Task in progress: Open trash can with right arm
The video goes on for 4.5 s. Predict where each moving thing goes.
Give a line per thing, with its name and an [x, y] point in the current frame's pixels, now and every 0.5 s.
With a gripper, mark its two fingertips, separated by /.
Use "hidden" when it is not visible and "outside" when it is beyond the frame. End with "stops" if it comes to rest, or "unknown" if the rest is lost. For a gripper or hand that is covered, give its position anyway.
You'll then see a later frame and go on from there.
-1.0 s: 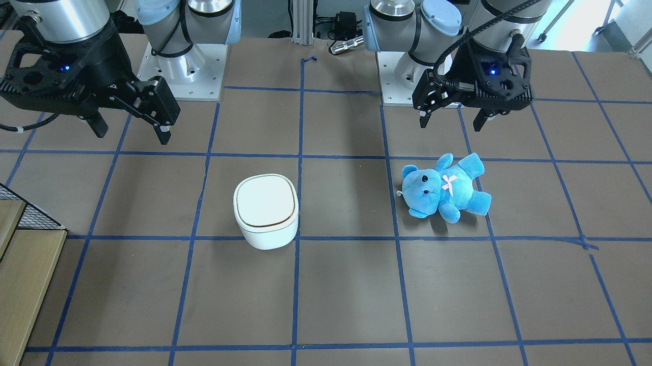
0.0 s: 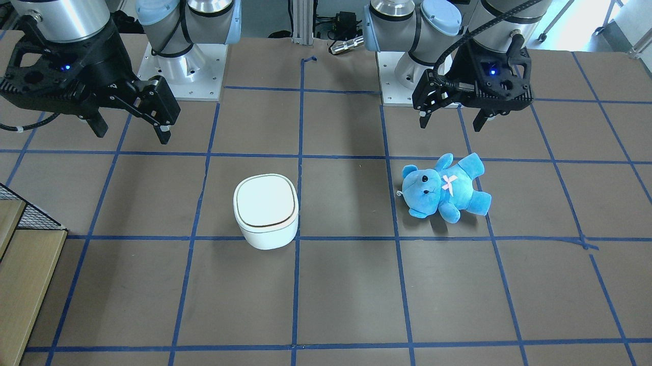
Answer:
white trash can lid: [265, 200] [265, 200] [265, 201] [265, 201] [266, 202] [268, 200] [272, 196] [276, 191] stops
robot's right gripper: [163, 139]/[105, 132] [165, 140]/[107, 133] [187, 144]/[134, 137] [247, 171]/[230, 168] [249, 185]/[249, 185] [250, 183]/[244, 182] [248, 161]/[209, 156] [234, 152]/[184, 145] [199, 145]/[146, 139] [196, 143]/[142, 137]

